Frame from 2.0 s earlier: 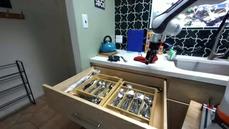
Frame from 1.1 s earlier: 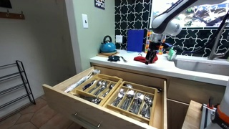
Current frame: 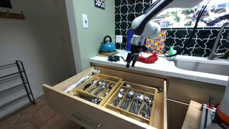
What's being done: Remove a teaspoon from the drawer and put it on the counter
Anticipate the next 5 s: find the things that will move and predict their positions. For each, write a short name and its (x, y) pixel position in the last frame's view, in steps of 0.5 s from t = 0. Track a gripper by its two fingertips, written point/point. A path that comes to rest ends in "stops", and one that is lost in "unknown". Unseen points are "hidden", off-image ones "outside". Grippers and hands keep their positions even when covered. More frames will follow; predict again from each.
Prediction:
metal teaspoon: (101, 89) (101, 89) (101, 89) (101, 89) (101, 89) (101, 89) (101, 89) (101, 88) (101, 88) (103, 84) (106, 79)
gripper: (132, 67)/(128, 68) (123, 74)/(117, 75) (117, 77)/(111, 78) (116, 77)/(110, 78) (113, 79)/(107, 80) (110, 83)/(107, 83) (109, 84)/(106, 84) (106, 84)/(106, 84) (106, 84)/(105, 84) (106, 79)/(106, 79) (111, 73)/(111, 72)

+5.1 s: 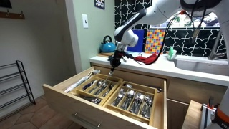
metal teaspoon: (107, 78) (112, 68) (118, 60) (125, 57) (133, 56) (134, 55) (134, 54) (134, 52) (135, 52) stops
gripper: (112, 71)/(112, 71) (119, 62)/(119, 62) (126, 55)/(126, 55) (134, 55)/(134, 54) (144, 54)/(143, 54) (145, 53)/(144, 53) (144, 52)/(144, 52) (145, 51)/(144, 50) (145, 53)/(145, 52) (143, 53)/(143, 53) (141, 55)/(141, 55)

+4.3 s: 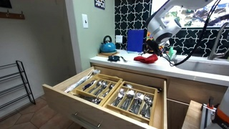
metal teaspoon: (135, 52) (135, 53) (134, 54) (134, 56) (133, 57) (132, 59) stops
gripper: (144, 53)/(144, 53) (142, 54)/(142, 53) (140, 55)/(140, 55) (140, 57)/(140, 57) (138, 59)/(138, 59) (138, 60)/(138, 60) (138, 61)/(138, 60) (139, 61)/(136, 57) (138, 61)/(132, 55) (142, 61)/(134, 56) (144, 58)/(136, 54)

